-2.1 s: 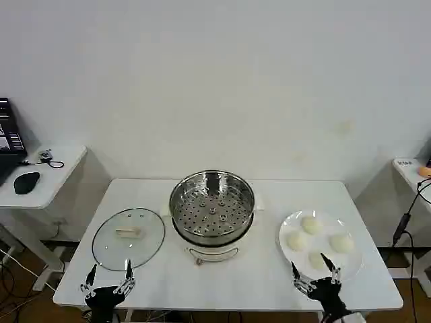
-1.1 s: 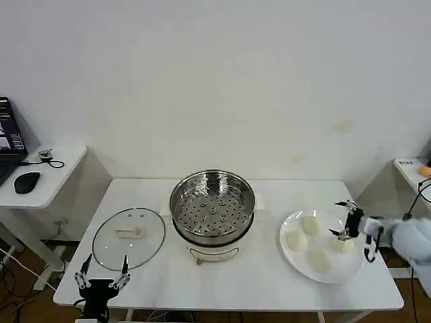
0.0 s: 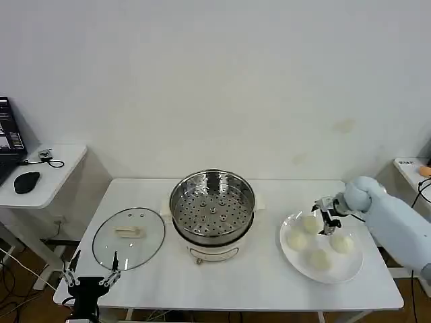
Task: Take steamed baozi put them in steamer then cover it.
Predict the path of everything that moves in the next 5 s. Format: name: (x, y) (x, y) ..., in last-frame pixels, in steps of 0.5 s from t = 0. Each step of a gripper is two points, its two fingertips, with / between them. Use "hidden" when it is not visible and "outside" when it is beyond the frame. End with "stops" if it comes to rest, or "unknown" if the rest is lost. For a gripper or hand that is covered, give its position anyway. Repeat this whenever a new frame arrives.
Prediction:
white baozi: (311, 225) (310, 224) (312, 218) (282, 187) (251, 164) (221, 178) (209, 187) (208, 190) stops
robot's left gripper: (85, 247)/(116, 248) (83, 246)/(115, 247) (80, 243)/(112, 245) (76, 240)/(109, 241) (76, 242)/(108, 244) (71, 246)/(103, 248) (70, 247)/(102, 249) (69, 245)/(101, 247) (68, 241)/(101, 243) (74, 233)/(106, 236) (79, 228)/(111, 233)
robot's right gripper: (313, 236)/(307, 217) (312, 233)/(307, 220) (313, 216)/(308, 202) (280, 174)/(275, 159) (228, 179)/(219, 165) (213, 192)/(200, 182) (214, 197)/(201, 189) (216, 198)/(198, 189) (218, 182)/(200, 169) (269, 185)/(257, 166) (309, 229)/(301, 207)

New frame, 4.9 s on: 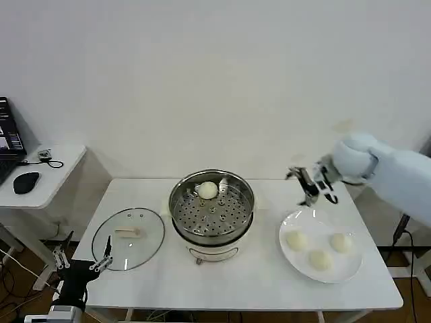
white baozi: (297, 240) (297, 240) (297, 240) (296, 237) (299, 228) (282, 203) (252, 168) (206, 186) (190, 204) (188, 207) (188, 208)
robot's left gripper: (79, 229)/(111, 233) (76, 230)/(108, 234) (73, 232)/(105, 236) (71, 234)/(103, 237) (73, 232)/(105, 235) (76, 229)/(107, 233) (70, 227)/(102, 231) (62, 224)/(96, 228) (63, 225)/(97, 229) (64, 224)/(97, 228) (69, 223)/(102, 227)
robot's right gripper: (305, 220)/(297, 199) (311, 247)/(305, 226) (298, 251)/(293, 231) (293, 249)/(289, 233) (298, 238)/(294, 223) (284, 199)/(282, 183) (229, 182)/(228, 164) (191, 207)/(190, 190) (184, 217)/(183, 201) (187, 217)/(185, 196) (222, 200)/(218, 178)

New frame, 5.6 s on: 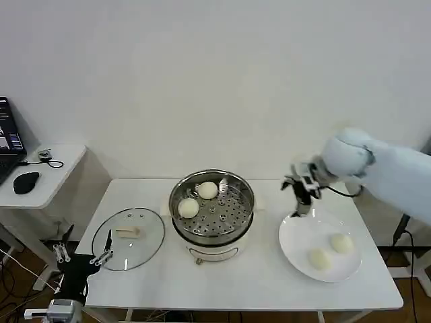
white baozi: (320, 258) (320, 258) (320, 258) (320, 258) (320, 257) (318, 238) (305, 206) (257, 182) (217, 201) (210, 219) (211, 224)
robot's left gripper: (80, 223)/(112, 227) (83, 225)/(114, 230) (80, 227)/(112, 232) (79, 227)/(110, 232) (79, 227)/(110, 232) (81, 224)/(112, 229) (78, 223)/(110, 229) (68, 226)/(101, 230) (62, 228)/(96, 232) stops
robot's right gripper: (300, 227)/(293, 204) (331, 259)/(324, 236) (328, 270)/(321, 247) (321, 270)/(314, 248) (318, 269)/(313, 251) (321, 256)/(316, 238) (297, 205)/(291, 187) (243, 197)/(234, 179) (218, 221)/(206, 206) (214, 233)/(200, 220) (219, 238)/(201, 223)

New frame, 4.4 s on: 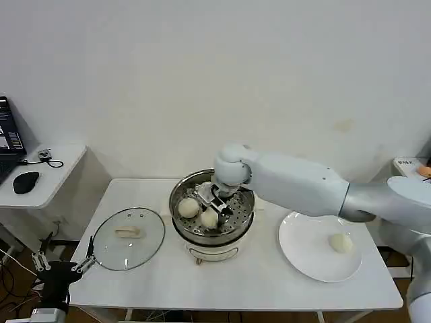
white baozi: (341, 243) (341, 243) (341, 243) (341, 243) (341, 243) (341, 243) (341, 241) (340, 234) (339, 227) (323, 220) (287, 212)
robot's left gripper: (59, 229)/(93, 233) (59, 228)/(93, 232) (60, 227)/(94, 231) (67, 224)/(99, 228) (79, 218)/(110, 223) (84, 222)/(114, 228) (80, 224)/(111, 229) (79, 225)/(110, 230) (79, 223)/(110, 228) (77, 220)/(108, 226) (72, 219)/(104, 224)
robot's right gripper: (214, 232)/(200, 219) (218, 238)/(201, 223) (219, 229)/(202, 213) (236, 199)/(225, 179) (304, 212)/(298, 190) (340, 239)/(335, 218) (343, 249)/(338, 228) (340, 255)/(336, 236) (342, 249)/(339, 234) (313, 205)/(310, 188) (254, 187)/(252, 169)

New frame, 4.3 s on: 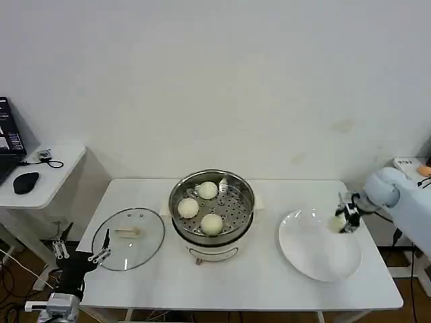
white baozi: (338, 223) (301, 215) (265, 207) (228, 199) (229, 203) stops
robot's left gripper: (78, 221)/(109, 226) (75, 220)/(106, 225) (69, 219)/(101, 223) (66, 217)/(98, 221) (64, 217)/(97, 221) (65, 217)/(98, 221) (67, 219)/(100, 223) (67, 225)/(98, 228) (87, 228)/(109, 240) (121, 233)/(130, 247) (128, 224)/(134, 239)
robot's right gripper: (332, 226)/(328, 210) (276, 186)/(273, 169) (233, 197)/(231, 180) (227, 211)/(225, 195) (228, 215)/(225, 195) (228, 209)/(226, 188) (223, 189)/(226, 166) (229, 168)/(246, 150) (292, 195)/(317, 188) (323, 216)/(351, 212) (333, 225)/(363, 222)

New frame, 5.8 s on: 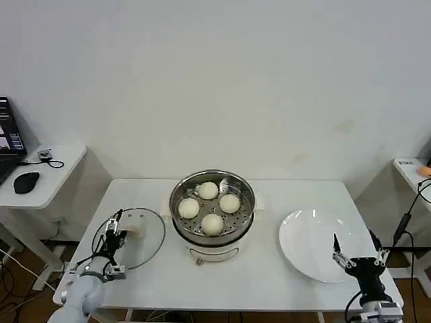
glass lid with cream handle: (129, 239) (127, 238) (121, 234) (120, 221) (121, 206) (152, 200) (189, 200) (208, 200) (212, 201) stops
robot's left gripper: (126, 211)/(130, 226) (130, 219)/(130, 219) (126, 217)/(126, 217) (103, 202)/(103, 202) (116, 183)/(116, 183) (157, 174)/(157, 174) (194, 177)/(194, 177) (212, 178)/(212, 178) (218, 181)/(218, 181) stops
robot's right gripper: (337, 231)/(367, 228) (337, 233)/(366, 230) (332, 233)/(362, 230) (325, 236)/(352, 232) (315, 241)/(342, 237) (304, 244)/(329, 240) (296, 247)/(321, 243) (290, 249)/(315, 244) (288, 249)/(313, 244) (287, 250)/(311, 245) (284, 251)/(309, 246)

